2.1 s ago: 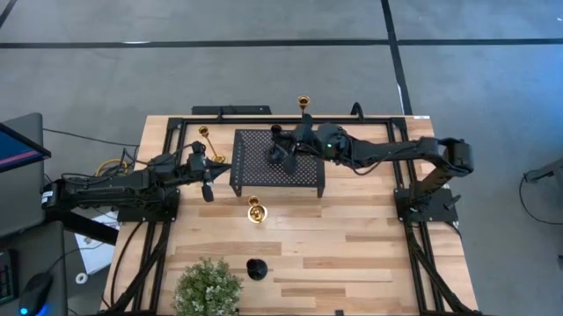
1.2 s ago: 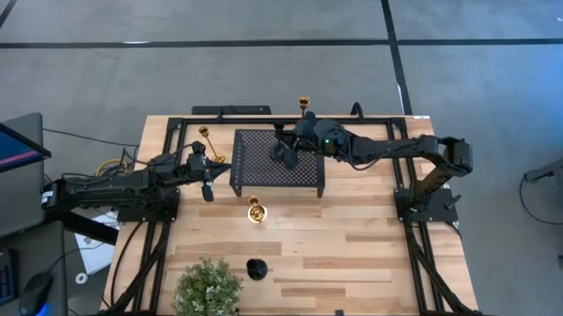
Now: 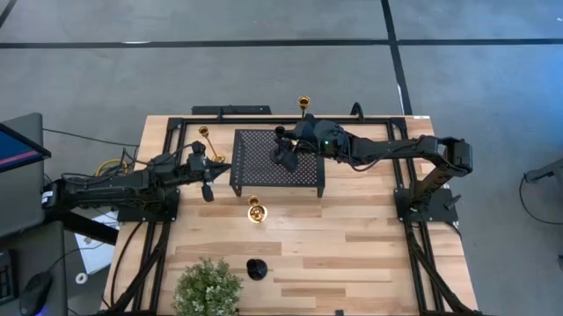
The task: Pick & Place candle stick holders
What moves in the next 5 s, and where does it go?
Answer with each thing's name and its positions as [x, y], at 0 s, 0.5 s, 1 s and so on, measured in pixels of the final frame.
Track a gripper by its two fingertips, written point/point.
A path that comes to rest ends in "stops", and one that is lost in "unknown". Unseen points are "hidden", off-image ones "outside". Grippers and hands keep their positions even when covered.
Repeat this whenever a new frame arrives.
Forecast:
robot's left gripper: [231, 165]/[232, 165] [231, 165]/[232, 165] [232, 165]/[232, 165] [231, 165]/[232, 165] [229, 159]/[229, 159] [227, 167]/[227, 167] [233, 162]/[233, 162] [245, 139]/[245, 139] [230, 116]/[230, 116] [204, 124]/[204, 124] [203, 147]/[203, 147]
robot's right gripper: [274, 139]/[276, 134] [276, 144]/[282, 132] [302, 163]/[305, 152] [319, 174]/[319, 174] [336, 168]/[336, 168] [340, 162]/[340, 162] stops

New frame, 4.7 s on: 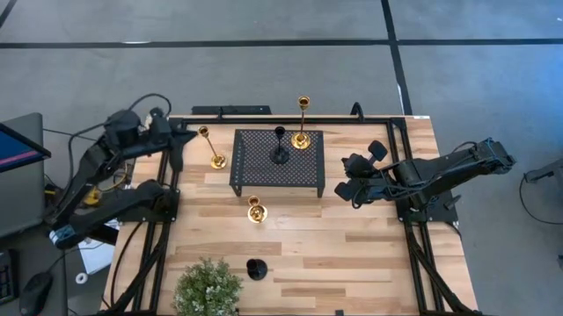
robot's left gripper: [200, 134]/[200, 134] [202, 147]/[202, 147] [205, 147]/[205, 147] [206, 142]/[206, 142] [198, 152]/[198, 152] [197, 161]/[197, 161] [198, 160]/[198, 160] [198, 156]/[198, 156] [190, 152]/[190, 152] [182, 159]/[182, 159] [185, 159]/[185, 159]

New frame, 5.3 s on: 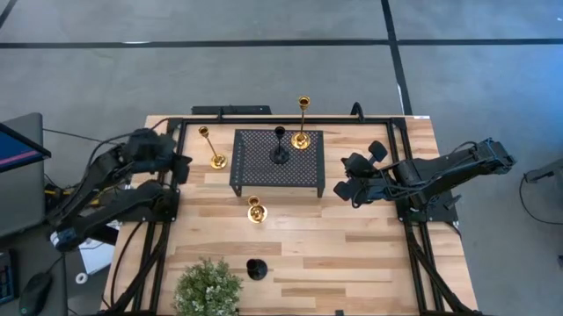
tall gold candlestick holder: [213, 148] [213, 148] [213, 148] [213, 148] [213, 148] [213, 148] [213, 148] [213, 148] [210, 144] [222, 128] [237, 115]
robot's left gripper: [191, 160]/[192, 160] [191, 160]/[191, 160] [191, 162]/[191, 162] [192, 156]/[192, 156] [202, 154]/[203, 155] [205, 147]/[209, 149] [206, 135]/[212, 138] [213, 137]/[216, 138] [212, 137]/[212, 137] [204, 105]/[205, 105] [243, 103]/[243, 103]

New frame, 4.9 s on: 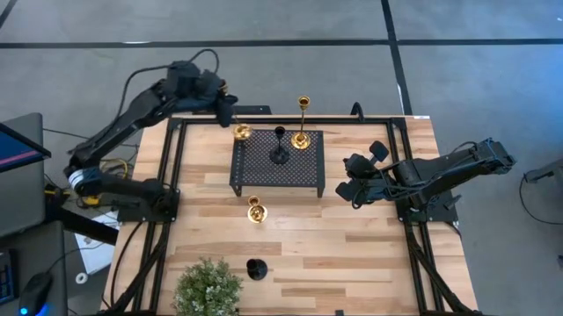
tall gold candlestick holder: [234, 113] [251, 123] [254, 124] stops
robot's left gripper: [237, 101]/[237, 101] [254, 112]/[254, 112] [258, 114]/[258, 114] [260, 114]/[260, 114] [262, 115]/[262, 116] [262, 114]/[262, 116] [262, 110]/[263, 112] [261, 109]/[263, 113] [260, 107]/[264, 115] [256, 108]/[261, 117] [246, 105]/[251, 115]

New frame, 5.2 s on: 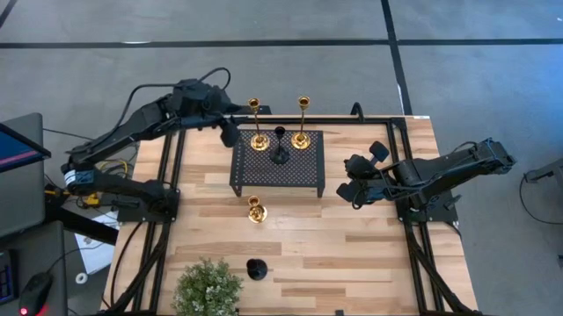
robot's left gripper: [240, 108]/[245, 118] [246, 147]/[247, 151] [256, 151]/[256, 151] [260, 149]/[260, 149] [266, 147]/[266, 147] [263, 140]/[263, 140] [261, 136]/[261, 136] [259, 131]/[259, 131] [269, 148]/[269, 148] [253, 162]/[253, 162] [239, 197]/[239, 197]
robot's right gripper: [345, 161]/[345, 161] [345, 161]/[345, 161] [345, 161]/[345, 161] [345, 161]/[345, 161] [344, 161]/[344, 161] [344, 161]/[344, 161] [344, 161]/[344, 161] [344, 161]/[344, 161] [344, 161]/[344, 161] [343, 163]/[343, 163] [339, 171]/[339, 171]

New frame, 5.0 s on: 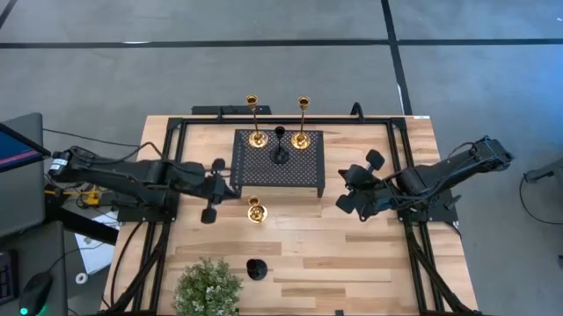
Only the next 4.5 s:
robot's left gripper: [239, 197]/[239, 197] [236, 217]/[236, 217] [237, 217]/[237, 218] [243, 210]/[241, 218] [255, 206]/[253, 216] [255, 210]/[254, 218] [251, 220]/[251, 224] [254, 216]/[254, 217] [254, 217]/[254, 217] [257, 213]/[258, 215]

